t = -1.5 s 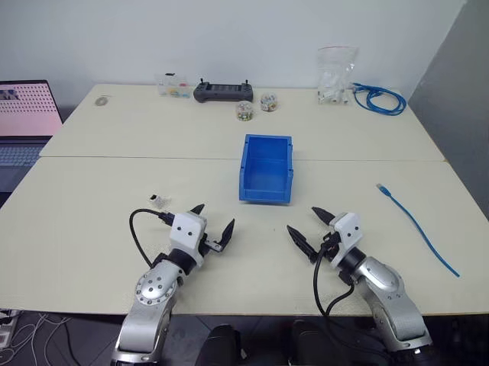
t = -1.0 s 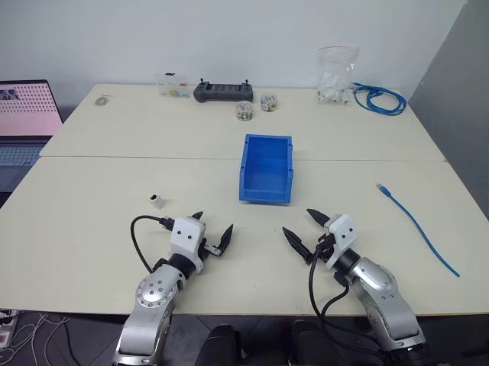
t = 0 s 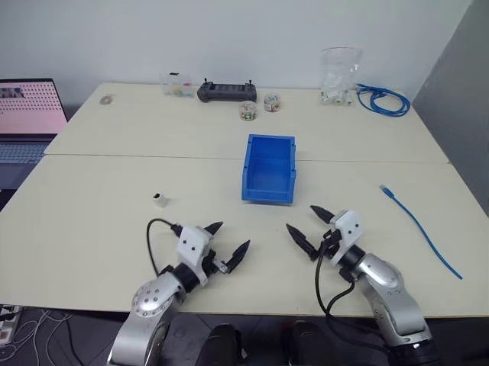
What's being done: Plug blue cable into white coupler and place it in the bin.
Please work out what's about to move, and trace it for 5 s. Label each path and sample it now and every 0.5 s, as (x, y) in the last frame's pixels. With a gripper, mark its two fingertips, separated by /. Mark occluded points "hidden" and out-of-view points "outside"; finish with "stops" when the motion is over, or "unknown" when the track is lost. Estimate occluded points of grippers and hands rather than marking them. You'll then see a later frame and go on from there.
short blue ethernet cable: (419, 228) (419, 228) (419, 228) (419, 228) (395, 233) (335, 239) (295, 240) (296, 242) (296, 242) (298, 233) (302, 222)
left gripper: (223, 222)/(250, 240) (259, 210)/(281, 235) (294, 198)/(313, 230) (307, 194)/(323, 228) (282, 212)/(295, 246) (217, 239)/(230, 271) (203, 245)/(217, 278) (211, 237)/(223, 269) (231, 231)/(240, 264) (243, 233)/(248, 254) (253, 234)/(256, 244)
right gripper: (310, 206)/(286, 223) (354, 205)/(330, 219) (399, 205)/(375, 215) (407, 208)/(398, 213) (382, 220)/(379, 222) (322, 235)/(321, 238) (278, 238)/(277, 242) (283, 227)/(285, 249) (296, 235)/(293, 262) (293, 239)/(288, 266) (292, 241)/(284, 267)

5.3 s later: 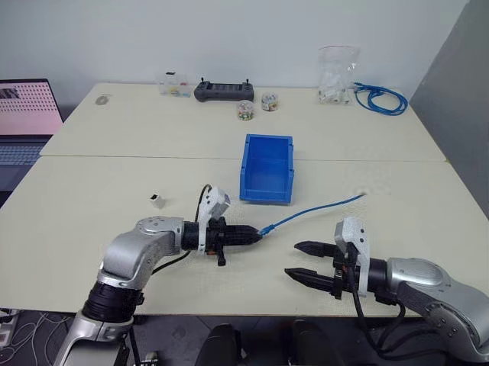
short blue ethernet cable: (309, 211) (317, 196) (324, 180) (332, 174) (343, 168) (355, 163) (353, 162) (354, 160) (354, 161) (353, 162) (355, 172)
small white coupler: (157, 201) (157, 201) (157, 201) (157, 201) (157, 201) (157, 201) hidden hidden hidden hidden (205, 208)
left gripper: (260, 232)/(262, 237) (263, 225)/(266, 230) (266, 219)/(269, 223) (254, 212)/(262, 217) (233, 203)/(249, 210) (212, 194)/(236, 203) (159, 202)/(193, 197) (145, 208)/(178, 194) (144, 208)/(173, 193) (149, 206)/(168, 196) (182, 205)/(194, 207)
right gripper: (294, 246)/(284, 270) (285, 226)/(277, 242) (277, 205)/(270, 213) (279, 199)/(274, 204) (286, 195)/(282, 199) (293, 191)/(290, 194) (292, 191)/(290, 195) (294, 191)/(291, 195) (295, 193)/(293, 197) (294, 194)/(292, 198) (296, 204)/(294, 208)

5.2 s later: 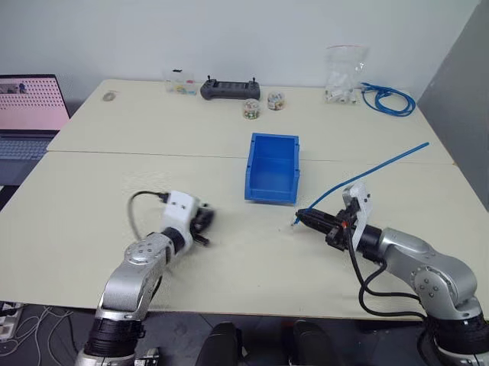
short blue ethernet cable: (357, 178) (353, 188) (332, 198) (324, 205) (318, 209) (310, 208) (307, 211) (302, 215) (300, 217) (298, 218) (296, 215)
small white coupler: (205, 208) (261, 249) (264, 249) (264, 249) (263, 249) (261, 250) (261, 251) (260, 253) (259, 254) stops
left gripper: (202, 206)/(213, 213) (261, 242)/(265, 259) (264, 242)/(267, 259) (264, 242)/(267, 259) (263, 242)/(266, 259) (261, 243)/(265, 259) (261, 244)/(265, 260) (261, 245)/(265, 262) (260, 246)/(264, 263) stops
right gripper: (298, 210)/(295, 214) (294, 218)/(291, 223) (270, 229)/(267, 234) (267, 233)/(266, 239) (264, 236)/(264, 243) (261, 237)/(261, 244) (261, 240)/(261, 246) (261, 244)/(260, 250) (259, 245)/(259, 252) stops

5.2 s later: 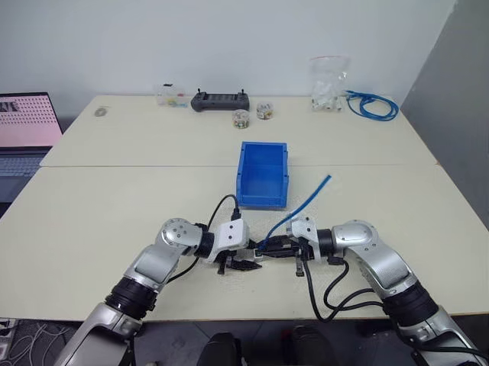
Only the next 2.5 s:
short blue ethernet cable: (296, 213) (299, 179) (304, 141) (308, 102) (287, 129) (280, 140)
small white coupler: (258, 256) (260, 230) (263, 196) (267, 162) (260, 180) (254, 185)
left gripper: (258, 245)/(262, 267) (246, 219)/(252, 245) (234, 188)/(245, 217) (222, 157)/(239, 189) (210, 159)/(230, 188) (203, 162)/(224, 189)
right gripper: (257, 244)/(257, 252) (262, 210)/(260, 217) (269, 169)/(264, 175) (276, 128)/(269, 133) (317, 143)/(303, 158) (340, 153)/(322, 173)

